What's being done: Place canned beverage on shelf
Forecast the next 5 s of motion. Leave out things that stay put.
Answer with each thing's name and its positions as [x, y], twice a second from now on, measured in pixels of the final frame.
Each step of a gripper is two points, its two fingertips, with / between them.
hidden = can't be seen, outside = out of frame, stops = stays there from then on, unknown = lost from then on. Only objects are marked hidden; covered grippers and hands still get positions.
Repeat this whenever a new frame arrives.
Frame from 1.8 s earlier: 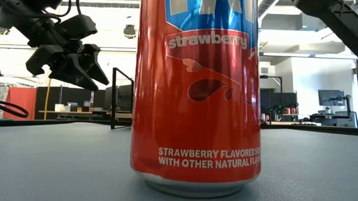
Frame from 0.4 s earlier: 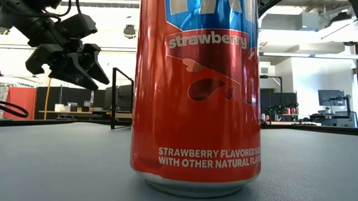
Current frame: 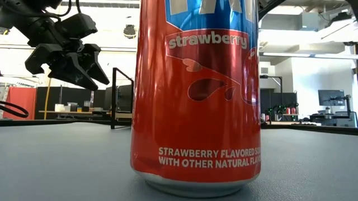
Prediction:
robot's left gripper: [109, 82]/[98, 88] [109, 82]/[98, 88] [109, 82]/[98, 88] [109, 82]/[98, 88] [109, 82]/[97, 88] [108, 83]/[97, 89] [109, 82]/[98, 88] [109, 82]/[97, 89] [108, 82]/[97, 89] [111, 76]/[99, 77] [110, 76]/[98, 77]
robot's right gripper: [194, 96]/[194, 96] [195, 101]/[195, 101] [188, 102]/[188, 102] [184, 102]/[184, 102] [171, 87]/[171, 87] [167, 75]/[167, 75] [179, 81]/[179, 81] [175, 79]/[175, 79] [184, 72]/[184, 72] [205, 42]/[205, 42] outside

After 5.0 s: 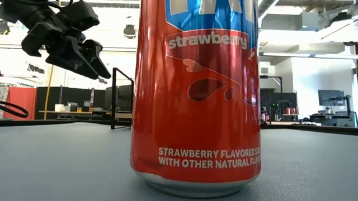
robot's left gripper: [110, 76]/[98, 77] [112, 74]/[100, 75] [100, 35]/[80, 18] outside outside outside outside outside outside outside outside
robot's right gripper: outside [263, 33]/[263, 33] outside outside outside outside outside [211, 4]/[211, 4] [211, 4]/[211, 4] [211, 4]/[211, 4] [213, 2]/[213, 2]

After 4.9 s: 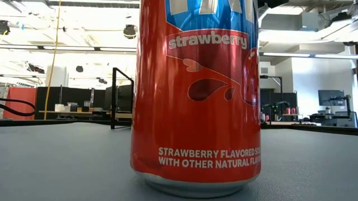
blue beverage can: hidden hidden hidden [1, 68] [77, 60] [135, 63] hidden hidden hidden hidden hidden
robot's left gripper: outside outside outside outside [92, 27]/[67, 21] [138, 43]/[131, 38] [158, 55]/[157, 50] [154, 54]/[152, 47] [158, 46]/[153, 38] [158, 43]/[153, 35] [155, 46]/[151, 38]
robot's right gripper: [213, 2]/[213, 2] [213, 2]/[213, 2] [213, 2]/[213, 2] [211, 4]/[211, 4] [185, 22]/[185, 22] [178, 41]/[178, 41] [182, 60]/[182, 60] [167, 66]/[169, 68] [157, 60]/[160, 64] [148, 62]/[151, 68] [149, 63]/[151, 67]

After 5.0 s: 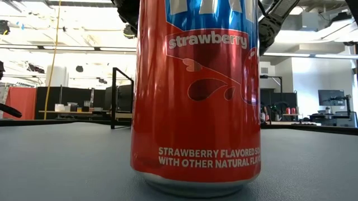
robot's left gripper: [155, 46]/[151, 38] [155, 45]/[151, 39] [149, 30]/[145, 22] [146, 37]/[141, 29] [146, 24]/[145, 18] [117, 14]/[108, 3] [91, 18]/[64, 4] [86, 19]/[57, 6] [86, 22]/[57, 9] [86, 25]/[56, 12] [85, 26]/[56, 13]
robot's right gripper: [149, 63]/[151, 67] [149, 63]/[151, 65] [150, 58]/[152, 61] [152, 56]/[154, 60] [157, 66]/[159, 68] [167, 60]/[171, 62] [171, 71]/[177, 73] [167, 86]/[173, 87] [171, 93]/[178, 93] [168, 93]/[177, 93] [170, 95]/[180, 94]

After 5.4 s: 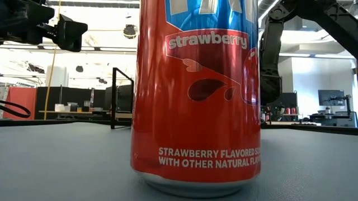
robot's left gripper: [85, 26]/[55, 13] [84, 25]/[54, 12] [84, 25]/[52, 11] [83, 27]/[52, 14] [83, 27]/[51, 14] [83, 27]/[51, 14] [83, 28]/[52, 16] [84, 30]/[53, 19] [85, 31]/[56, 20] [85, 34]/[55, 23] [86, 35]/[57, 24]
robot's right gripper: [170, 96]/[181, 95] [171, 97]/[182, 96] [170, 100]/[184, 98] [171, 105]/[185, 102] [171, 100]/[185, 98] [177, 84]/[190, 84] [175, 63]/[190, 66] [174, 53]/[190, 59] [173, 59]/[189, 68] [166, 75]/[182, 79] [166, 78]/[183, 82]

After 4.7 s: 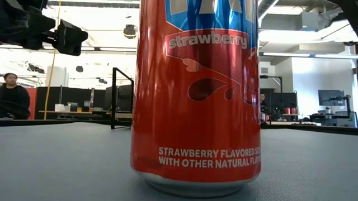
robot's left gripper: [85, 34]/[56, 23] [86, 35]/[57, 25] [86, 35]/[57, 25] [86, 35]/[57, 25] [86, 35]/[57, 25] [86, 35]/[57, 25] [85, 36]/[56, 26] [86, 37]/[57, 27] [87, 35]/[59, 24] [90, 22]/[63, 5] [85, 27]/[54, 5]
robot's right gripper: [166, 75]/[183, 80] [168, 78]/[183, 82] [170, 80]/[183, 83] [173, 81]/[183, 83] [173, 82]/[182, 84] [172, 83]/[184, 86] [172, 81]/[186, 84] [180, 63]/[193, 67] [181, 31]/[192, 40] outside outside

